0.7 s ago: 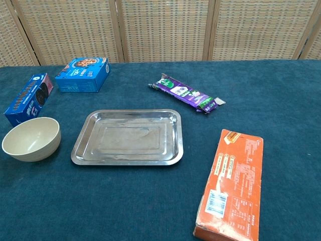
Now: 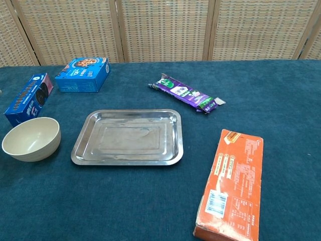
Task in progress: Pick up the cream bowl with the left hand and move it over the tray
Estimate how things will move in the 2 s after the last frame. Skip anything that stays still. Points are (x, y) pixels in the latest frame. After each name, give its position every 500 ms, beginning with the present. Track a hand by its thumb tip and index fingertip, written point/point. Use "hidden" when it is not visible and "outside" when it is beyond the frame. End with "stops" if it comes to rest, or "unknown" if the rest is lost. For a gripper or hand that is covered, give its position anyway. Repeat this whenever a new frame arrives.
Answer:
cream bowl: (32, 139) (32, 139) (35, 133) (74, 109) (119, 119)
left robot hand: outside (14, 155)/(25, 138) (19, 150)/(22, 143) (57, 126)/(59, 120) (104, 132)/(106, 128)

